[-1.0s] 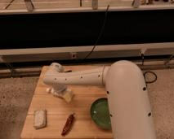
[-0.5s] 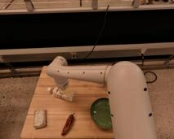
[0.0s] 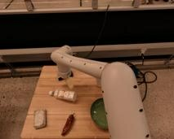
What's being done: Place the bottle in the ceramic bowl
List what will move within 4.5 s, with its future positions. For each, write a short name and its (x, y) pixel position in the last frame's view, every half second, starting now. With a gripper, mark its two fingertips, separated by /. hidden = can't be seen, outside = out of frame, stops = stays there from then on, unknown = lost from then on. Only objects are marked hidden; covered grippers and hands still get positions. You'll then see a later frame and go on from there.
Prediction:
clear plastic bottle with white cap: (64, 95) (64, 95) (64, 95) (64, 95) (65, 95) (71, 94) (81, 94) (92, 95) (99, 101) (103, 107)
robot's right gripper: (71, 91)/(59, 81) (70, 96)/(59, 85) (69, 101)/(61, 88) (69, 103)/(62, 91) (66, 99)/(64, 94) (72, 95)/(71, 94) (82, 94)/(82, 93) (94, 96)/(94, 95) (101, 105)/(99, 99) (107, 117)/(101, 99)

